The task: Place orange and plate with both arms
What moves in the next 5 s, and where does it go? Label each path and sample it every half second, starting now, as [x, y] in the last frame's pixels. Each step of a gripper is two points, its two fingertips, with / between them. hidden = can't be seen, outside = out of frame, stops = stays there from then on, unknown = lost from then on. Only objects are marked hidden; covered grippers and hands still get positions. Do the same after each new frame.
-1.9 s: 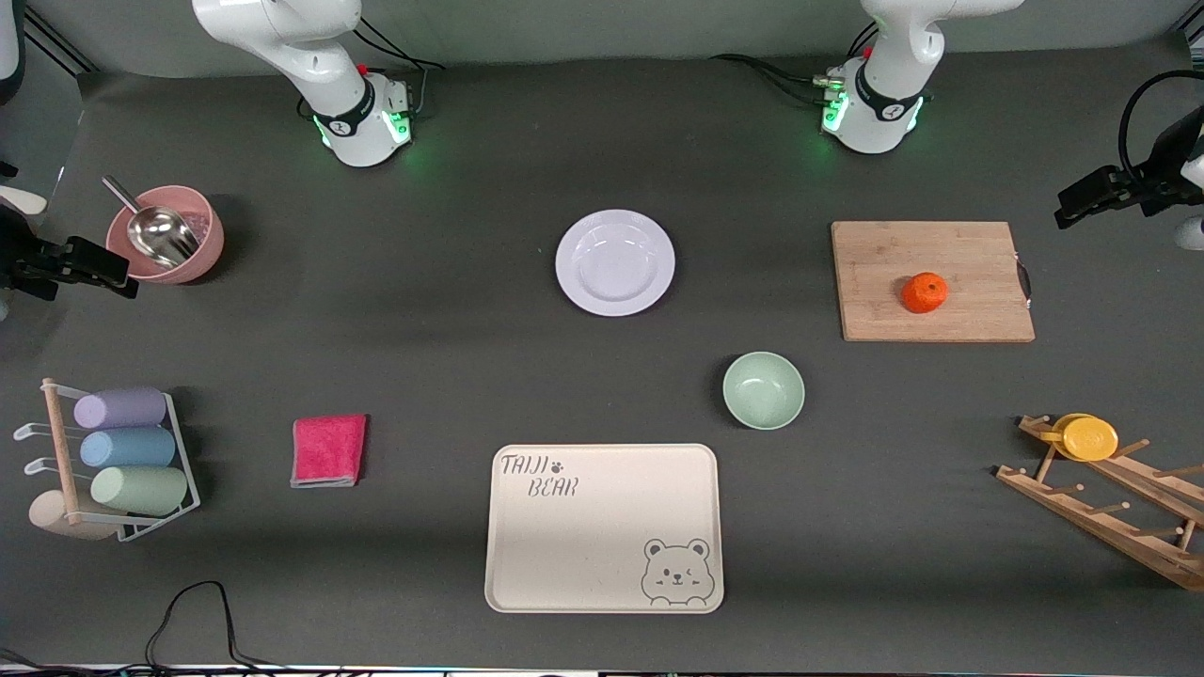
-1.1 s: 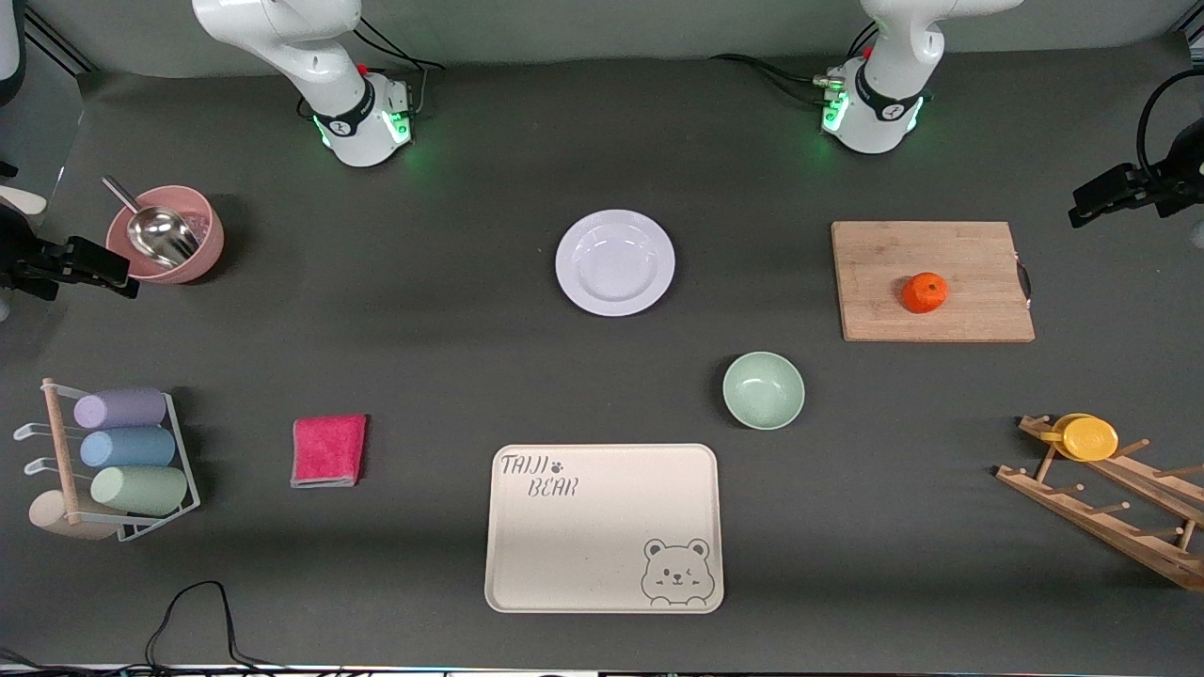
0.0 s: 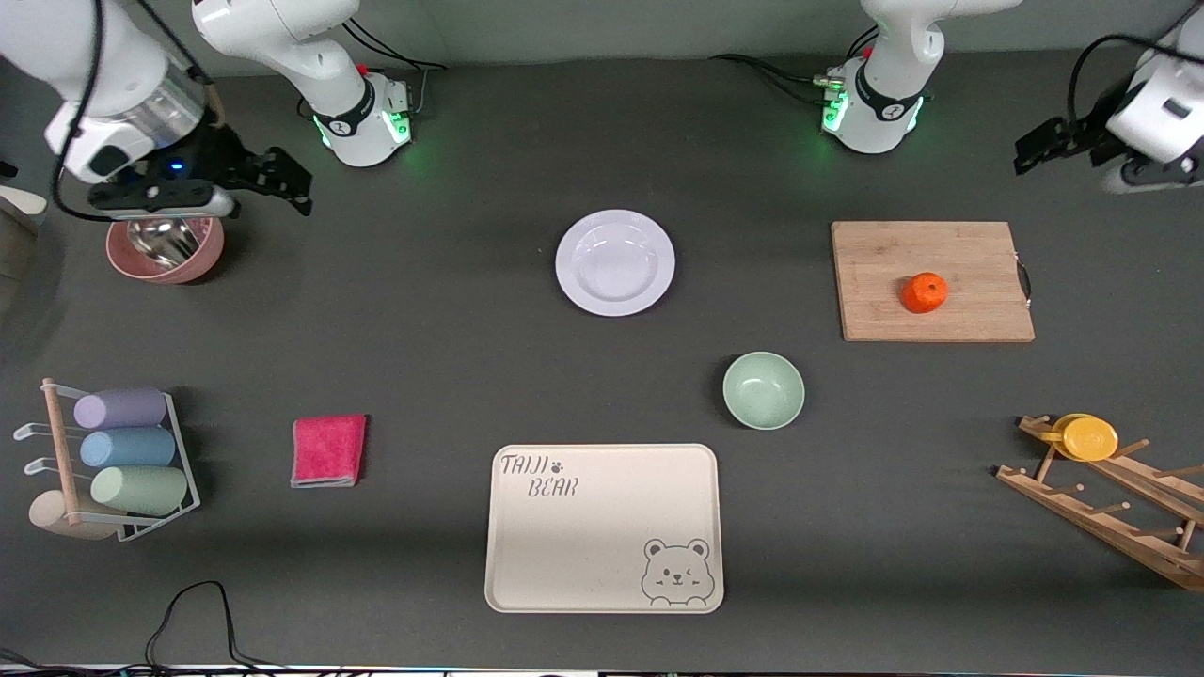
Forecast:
orange: [924, 292] [924, 292] [924, 292] [924, 292] [924, 292] [936, 266] [910, 250] [750, 268] hidden hidden hidden
robot's left gripper: [1019, 171]/[1089, 163] [945, 265]/[1001, 260] [911, 298]/[961, 293] [903, 295]/[950, 289] [908, 294]/[943, 289] [938, 277]/[979, 273] [907, 242]/[955, 234] [729, 265]/[771, 253] [631, 276]/[669, 263] [599, 274]/[632, 261] [603, 275]/[635, 263]
robot's right gripper: [242, 212]/[308, 210] [293, 206]/[357, 200] [347, 211]/[398, 201] [411, 230]/[447, 213] [456, 247]/[476, 229] [478, 261]/[492, 241] [490, 266]/[500, 246] stops

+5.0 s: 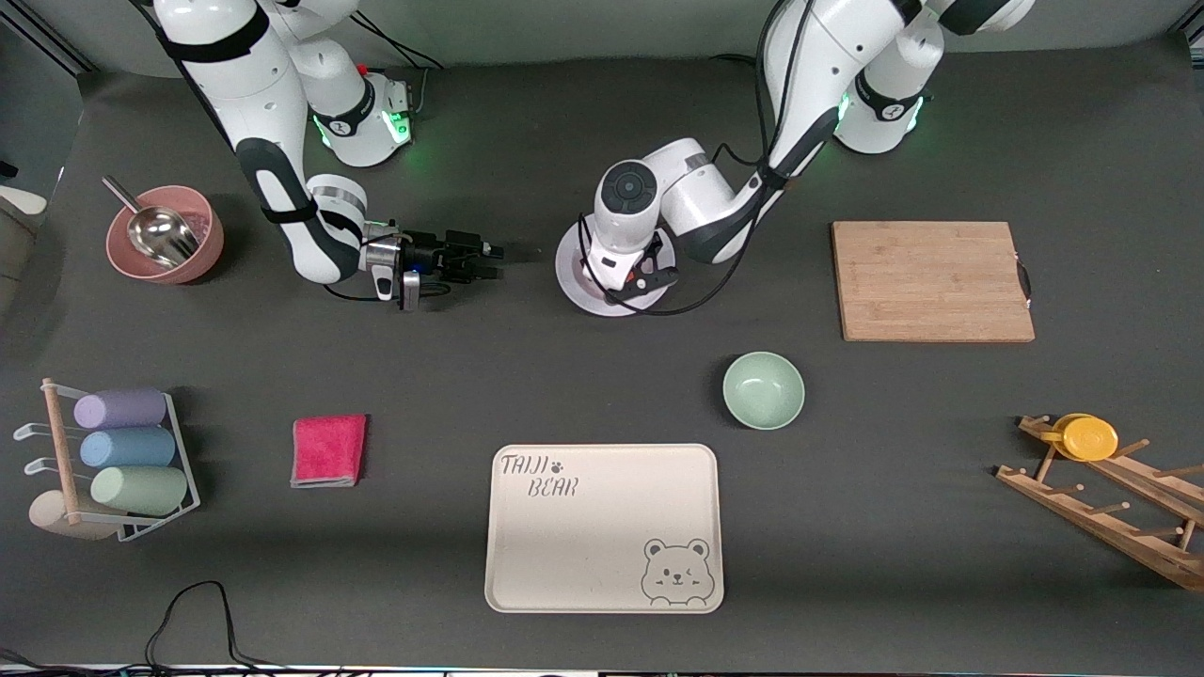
orange: hidden hidden hidden [619, 271] [619, 271] [619, 271] [620, 269] [611, 271] [597, 275] [592, 294] [596, 360]
pale lavender plate: [615, 261] [615, 261] [615, 261] [615, 261] [615, 261] [615, 261] [617, 261] [607, 263] [594, 264] [587, 283] [592, 348]
robot's left gripper: [603, 274]/[634, 263] [599, 277]/[637, 261] [613, 292]/[657, 270] [735, 338]/[790, 315] [921, 334]/[991, 322] [1058, 286]/[1135, 274] [1065, 277]/[1143, 265] [1063, 268]/[1142, 256] [1052, 278]/[1127, 267] [1056, 285]/[1132, 273] [1073, 285]/[1152, 272]
robot's right gripper: [497, 272]/[503, 253] [503, 268]/[506, 259] [505, 264]/[507, 256] [504, 269]/[507, 260] [529, 277]/[531, 269] [562, 279]/[566, 271] [575, 276]/[576, 273] [573, 278]/[574, 277] [558, 290]/[558, 289] [528, 287]/[528, 286] [538, 370]/[538, 370]

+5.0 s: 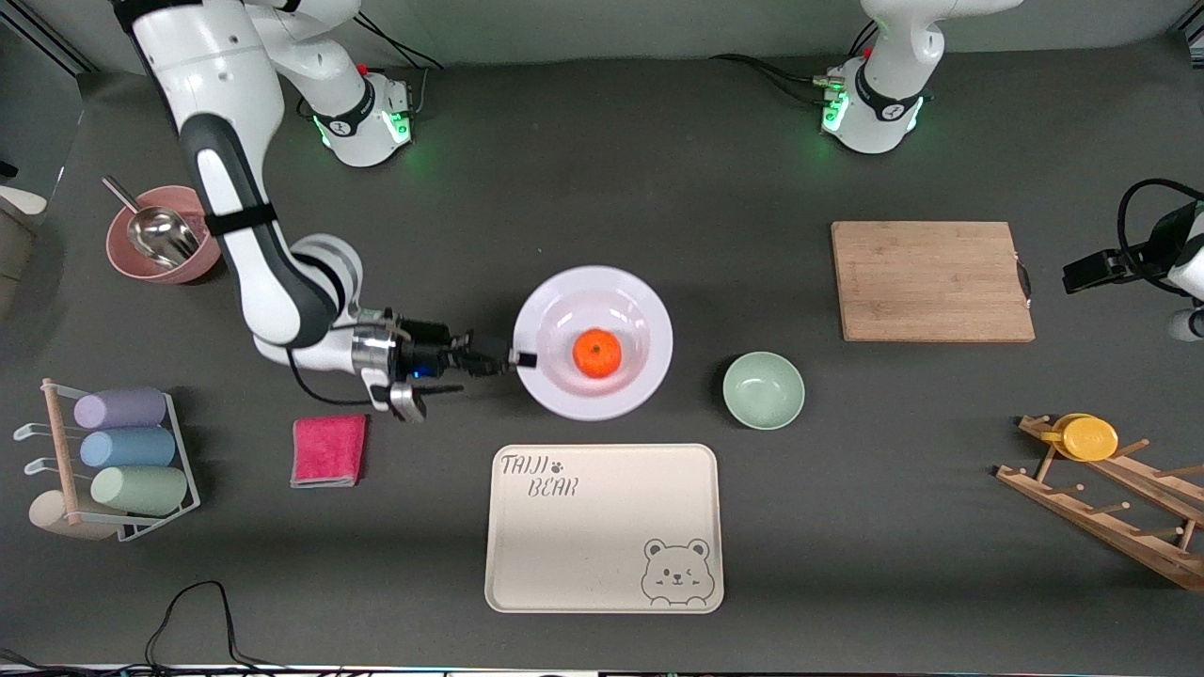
orange: [596, 354] [592, 460] [589, 521] [590, 517] [595, 523] [594, 523] [591, 523] [586, 523] stops
pale lavender plate: [593, 342] [589, 448] [587, 508] [589, 504] [593, 510] [592, 510] [589, 512] [583, 512] stops
robot's left gripper: [1072, 285]/[1151, 272] [1065, 283]/[1142, 272] [1093, 255]/[1176, 242] [1071, 264]/[1151, 254] [1061, 269]/[1139, 260] [1054, 274]/[1131, 266] [1051, 278]/[1127, 269] [1051, 277]/[1127, 269] [1052, 277]/[1128, 269] [1076, 256]/[1158, 246] [1061, 236]/[1141, 227]
robot's right gripper: [538, 364]/[538, 363] [536, 485]/[536, 485] [529, 523]/[529, 523] [537, 515]/[537, 515] [541, 519]/[542, 519] [541, 520]/[543, 519] [522, 523]/[534, 517] [482, 518]/[495, 518] [397, 477]/[430, 477] [248, 380]/[302, 378] [117, 308]/[185, 309]

